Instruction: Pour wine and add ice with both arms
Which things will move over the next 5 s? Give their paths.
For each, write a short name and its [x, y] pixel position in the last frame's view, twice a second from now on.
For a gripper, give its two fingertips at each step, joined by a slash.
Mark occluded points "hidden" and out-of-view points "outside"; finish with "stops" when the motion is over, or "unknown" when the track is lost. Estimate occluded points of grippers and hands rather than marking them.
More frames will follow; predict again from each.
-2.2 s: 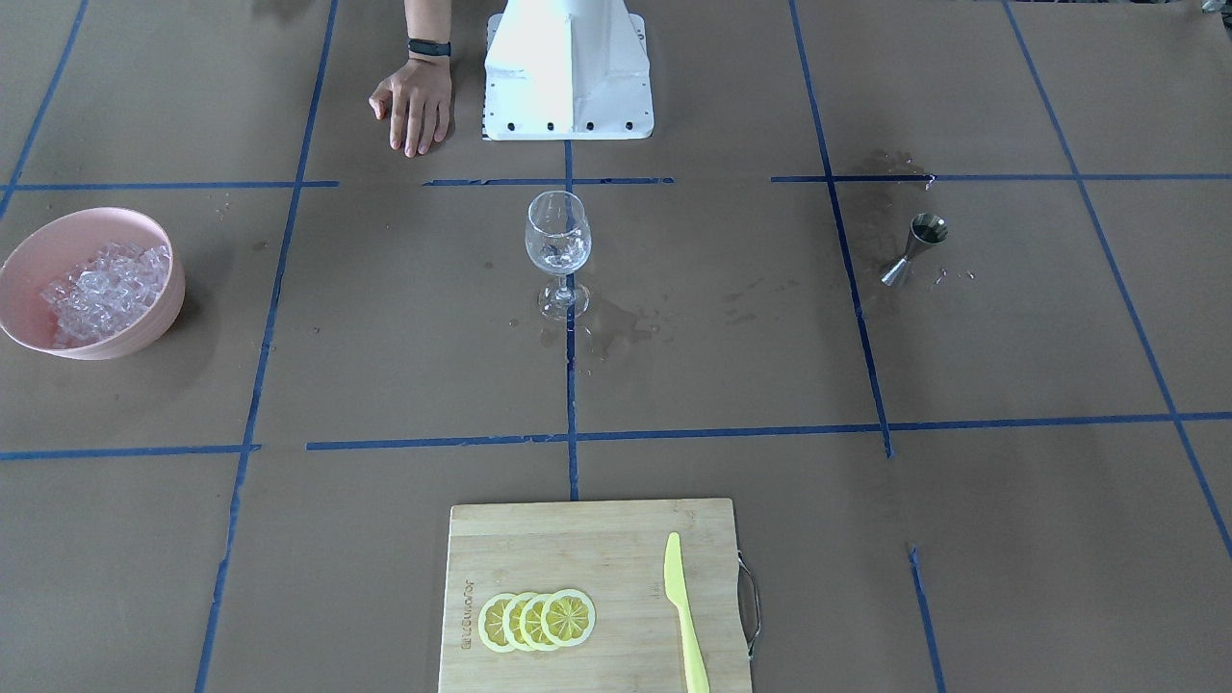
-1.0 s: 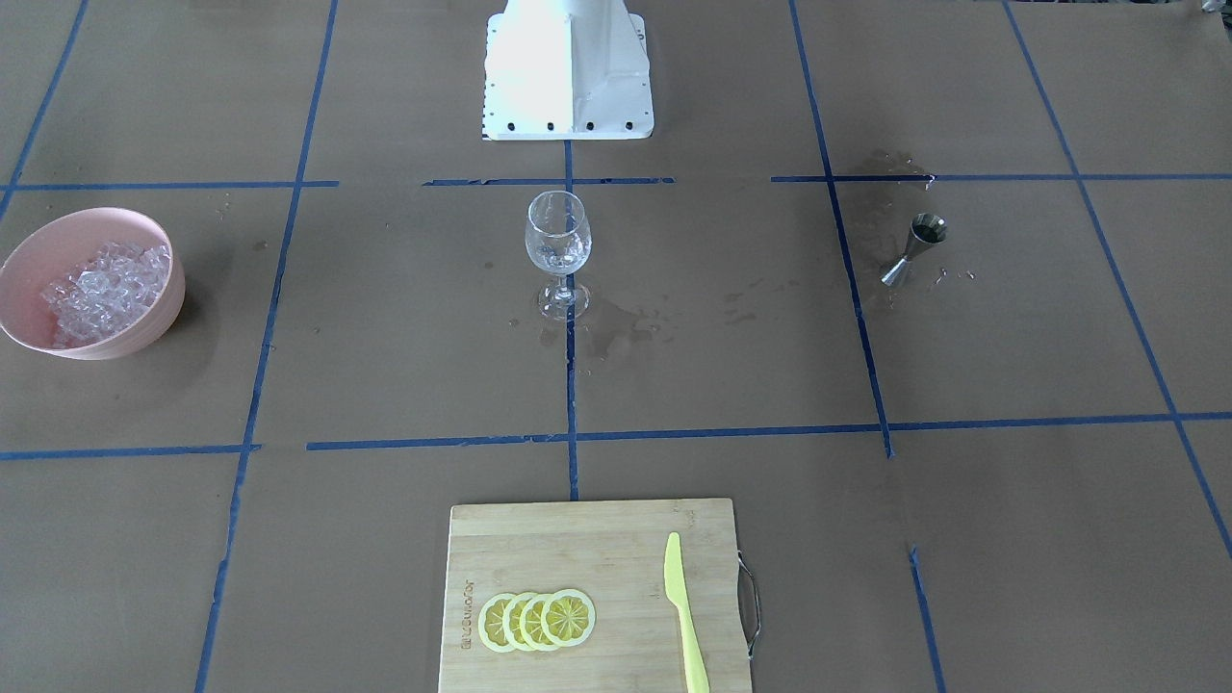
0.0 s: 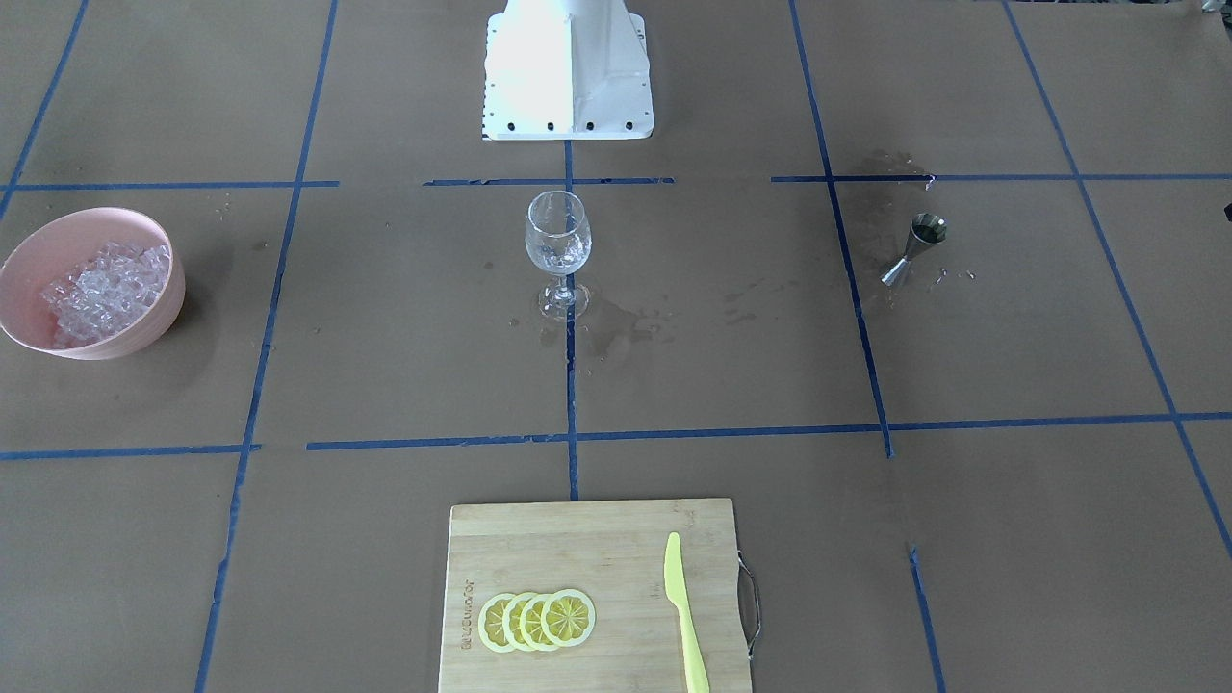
robot's left gripper: outside outside/[1195, 205] [1220, 249]/[1147, 215] [1179, 261]/[1102, 234] [1135, 243]/[1059, 219] [1104, 229]/[1030, 212] [1059, 210]/[992, 196] [1001, 201]/[940, 188] [961, 196]/[902, 185] [952, 202]/[891, 193] [935, 209]/[875, 203]

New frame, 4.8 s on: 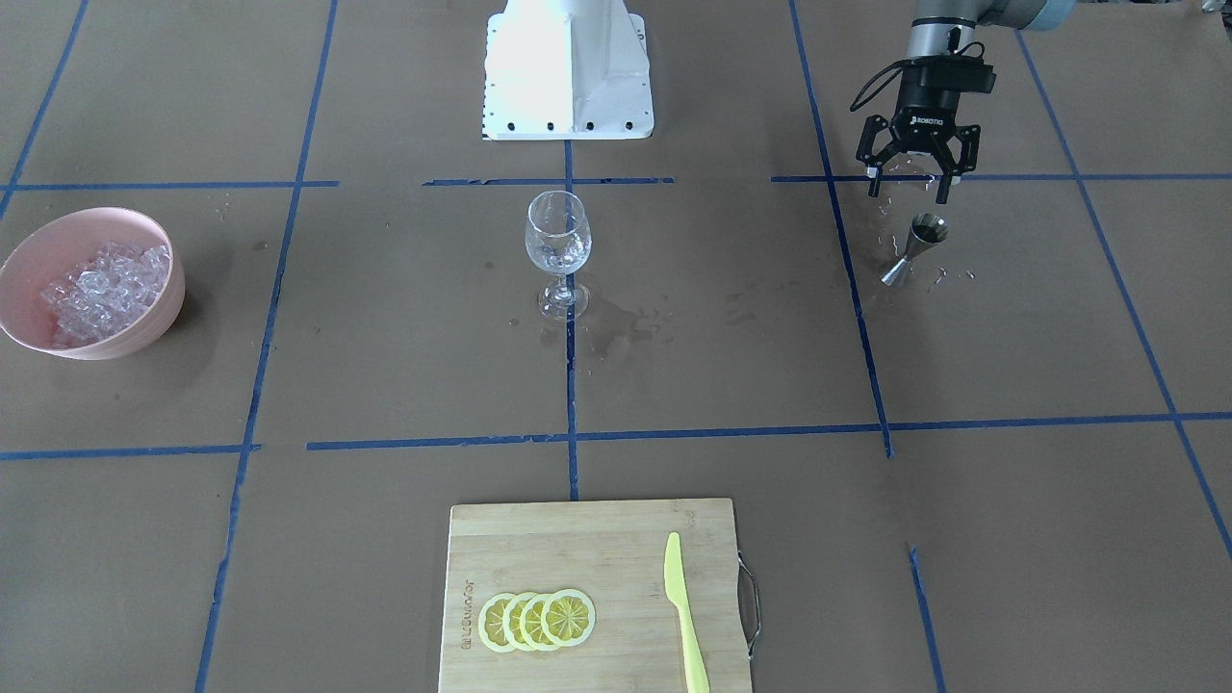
robot's left gripper: [939, 205]/[876, 198] [935, 216]/[875, 211] [949, 222]/[886, 218] [941, 229]/[879, 226] [936, 235]/[875, 233] [940, 243]/[880, 241] [939, 253]/[880, 253] [936, 264]/[890, 264] [933, 269]/[889, 269] [922, 273]/[900, 273] [924, 269]/[909, 269]

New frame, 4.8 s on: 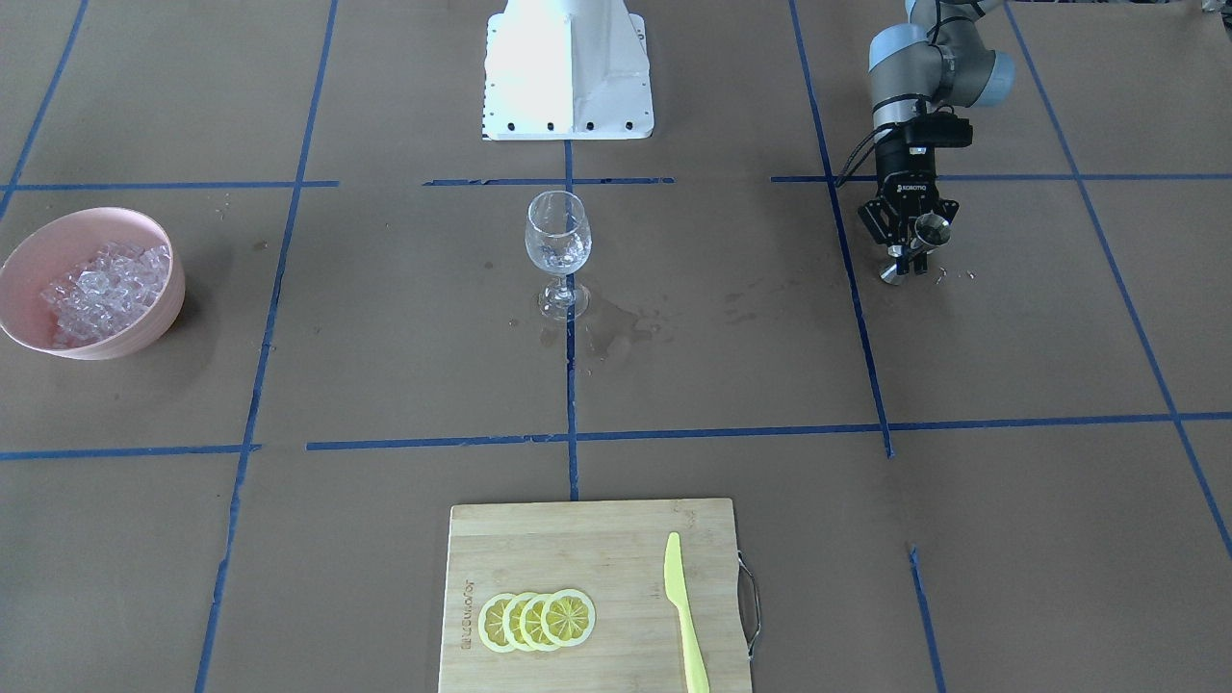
steel jigger: [916, 248] [879, 230] [804, 209] [733, 200] [686, 204] [638, 208] [615, 211] stops
robot's left gripper: [921, 272]/[907, 272] [900, 263]/[884, 261] [802, 238]/[785, 234] [693, 225]/[675, 220] [642, 231]/[626, 229] [619, 236]/[606, 232] [627, 242]/[616, 239] stops

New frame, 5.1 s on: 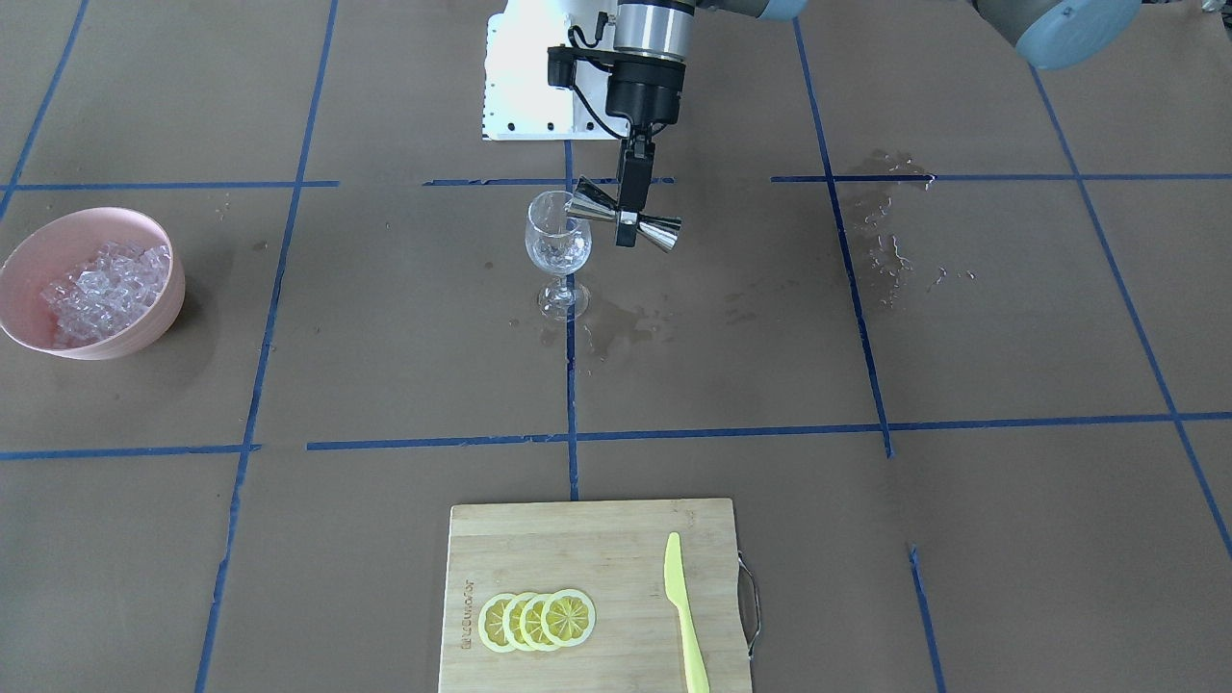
steel jigger: [622, 216] [611, 210] [629, 216] [666, 228] [710, 238] [795, 237] [881, 235] [912, 232] [940, 230] stops
robot's left gripper: [623, 241]/[624, 239] [618, 238]/[622, 236] [612, 230]/[618, 227] [642, 245]/[643, 242] [714, 269]/[704, 266] [808, 276]/[792, 273] [880, 268]/[863, 267] [933, 258]/[918, 257] [947, 259]/[933, 259] [947, 260]/[932, 259] [934, 263]/[920, 263]

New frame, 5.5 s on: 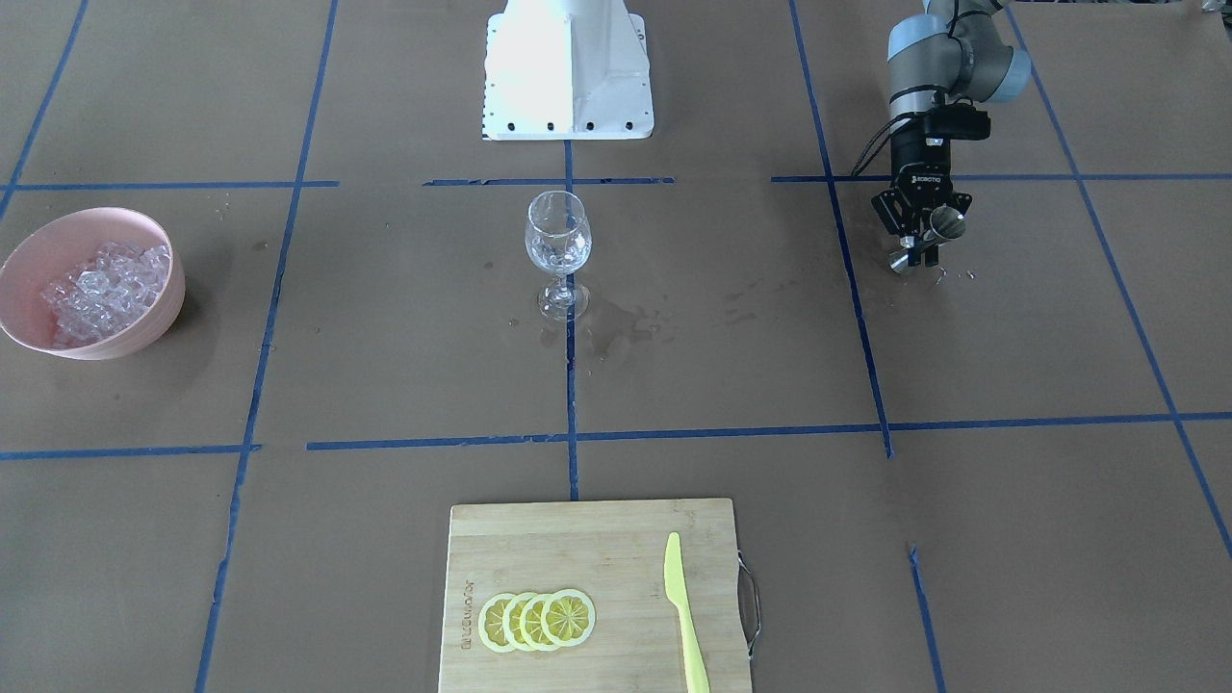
robot's left gripper: [930, 266]/[916, 265] [928, 265]/[914, 265] [928, 264]/[908, 263] [944, 255]/[883, 253] [939, 245]/[877, 239] [953, 224]/[890, 213] [975, 218]/[913, 200] [1034, 210]/[973, 186] [1115, 224]/[1050, 194] [1187, 224]/[1120, 194] [1204, 220]/[1140, 192]
robot's right gripper: outside outside outside outside outside outside outside outside [29, 232]/outside [110, 248]/[31, 264] [132, 269]/[59, 282]

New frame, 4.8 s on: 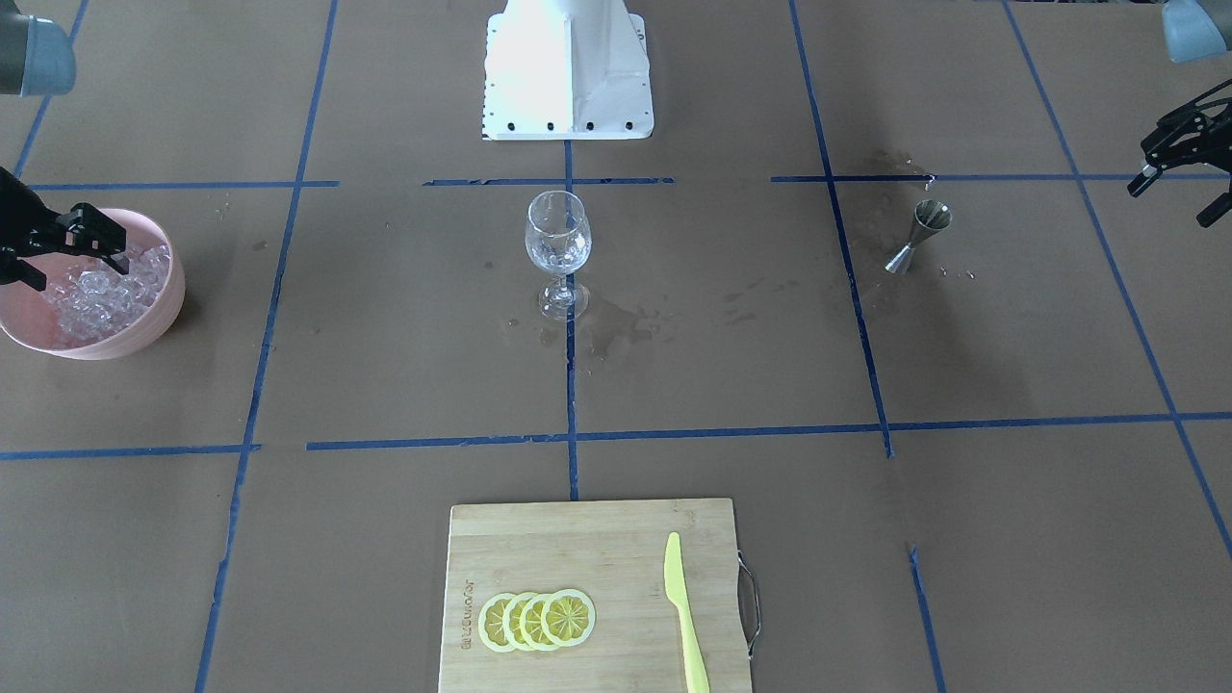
clear ice cube: [98, 270] [98, 270] [98, 270] [124, 264] [174, 253] [299, 236] [418, 229] [480, 238] [543, 246] [558, 248] [558, 248]
robot's left gripper: [1197, 222]/[1133, 193] [1211, 218]/[1147, 190] [1213, 217]/[1147, 189] [1218, 217]/[1151, 189] outside/[1175, 210] outside/[1196, 233] outside outside stops
robot's right gripper: [126, 261]/[49, 275] [140, 273]/[79, 283] [119, 270]/[93, 273] [103, 255]/[81, 259] [153, 249]/[131, 251] [307, 234]/[287, 236] [485, 203]/[464, 204] [564, 203]/[543, 203] [575, 204]/[536, 204] [565, 197]/[494, 197] [397, 236]/[323, 234]

